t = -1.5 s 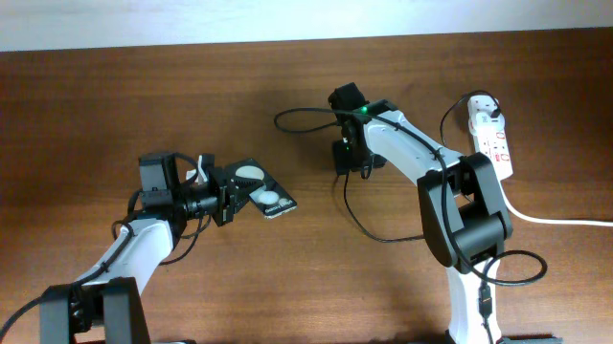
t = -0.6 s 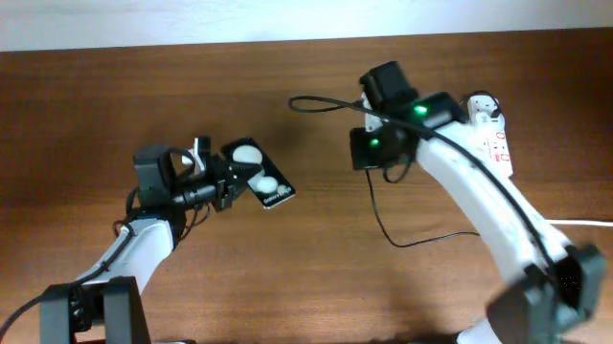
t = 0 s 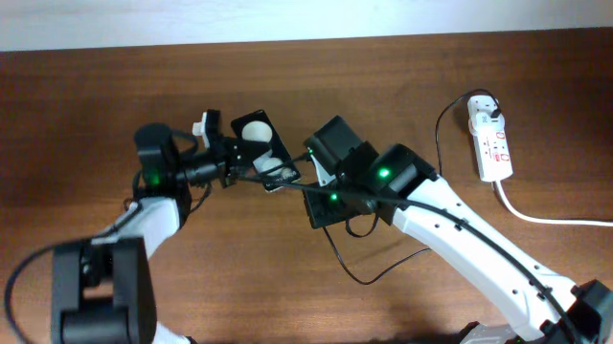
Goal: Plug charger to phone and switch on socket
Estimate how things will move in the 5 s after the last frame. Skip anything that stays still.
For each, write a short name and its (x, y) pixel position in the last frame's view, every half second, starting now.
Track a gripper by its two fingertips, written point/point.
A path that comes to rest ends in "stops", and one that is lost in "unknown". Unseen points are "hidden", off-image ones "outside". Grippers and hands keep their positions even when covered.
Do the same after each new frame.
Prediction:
black charger cable: (412, 204) (407, 203) (402, 202) (398, 202) stops
robot's right gripper: (313, 211)/(314, 211) (297, 209)/(298, 208) (294, 207)/(294, 207) (296, 210)/(297, 209) (293, 209)/(293, 209) (297, 208)/(297, 208) (297, 207)/(297, 207) (294, 205)/(294, 205) (286, 201)/(287, 201) (278, 207)/(296, 200) (286, 203)/(289, 201)

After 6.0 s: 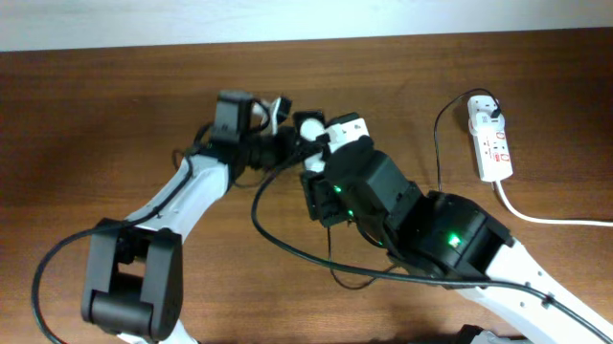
black smartphone: (312, 143) (324, 153) stops
robot's left gripper: (317, 148)/(318, 148) (327, 151)/(328, 151) (316, 153)/(324, 151) (310, 152)/(331, 149) (294, 147)/(324, 140) (168, 120)/(200, 99) (215, 136)/(262, 148) (120, 205)/(187, 203) (110, 230)/(177, 225) (88, 301)/(155, 284) (74, 334)/(143, 314)
robot's right gripper: (304, 177)/(342, 163) (324, 187)/(363, 175) (323, 186)/(363, 175) (316, 187)/(373, 171) (322, 191)/(378, 175) (337, 179)/(395, 166) (357, 154)/(412, 158) (454, 141)/(503, 167) (537, 137)/(537, 137) (544, 153)/(544, 153) (519, 137)/(519, 137)

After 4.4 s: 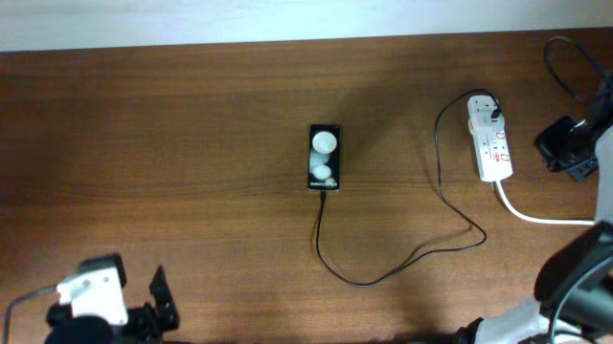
robot's left gripper: (94, 282)/(161, 268) (74, 332)/(143, 312) outside/(139, 326) outside/(139, 326) outside/(139, 326) outside/(139, 326) outside/(139, 326) outside/(135, 327) outside/(135, 327) (64, 321)/(132, 295) (93, 253)/(151, 231)
robot's right gripper: (546, 157)/(546, 158) (521, 141)/(521, 141) (496, 133)/(496, 133) (503, 130)/(503, 130) (500, 133)/(500, 133) (497, 134)/(498, 134) (498, 148)/(498, 149) (549, 56)/(549, 56) (539, 22)/(541, 23) (546, 26)/(551, 29) (559, 31)/(564, 33)

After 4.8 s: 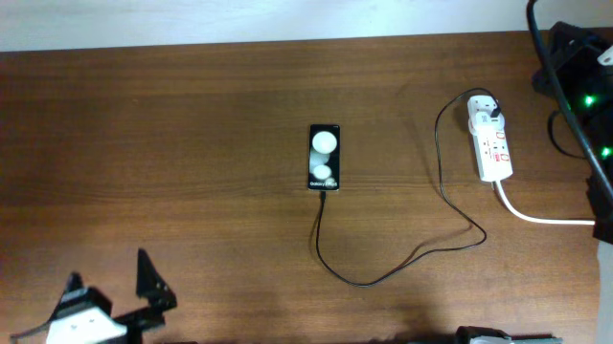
robot's left gripper: (78, 272)/(140, 248) (112, 238)/(165, 217) (128, 232)/(176, 214) (128, 232)/(177, 213) (128, 232)/(177, 214) (129, 230)/(178, 212) (149, 222)/(201, 217) stops
robot's right gripper: (553, 29)/(558, 31) (565, 34)/(571, 36) (575, 41)/(583, 44) (575, 44)/(584, 47) (578, 46)/(587, 49) (589, 53)/(600, 57) (594, 57)/(606, 61) (590, 60)/(602, 63) (590, 64)/(601, 67) (589, 165)/outside (552, 186)/outside

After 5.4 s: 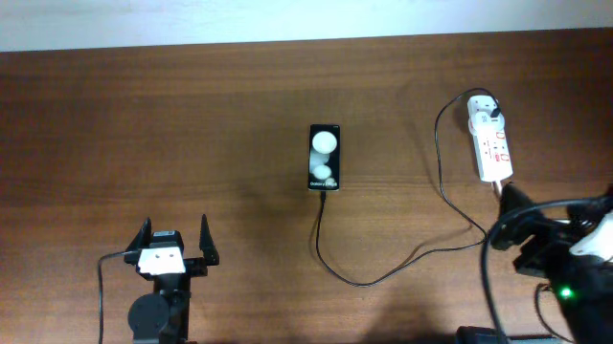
robot's right gripper: (505, 185)/(568, 199) (462, 200)/(516, 199) (445, 201)/(494, 202) (438, 201)/(485, 203) (438, 200)/(484, 201) (434, 205)/(481, 205) stops

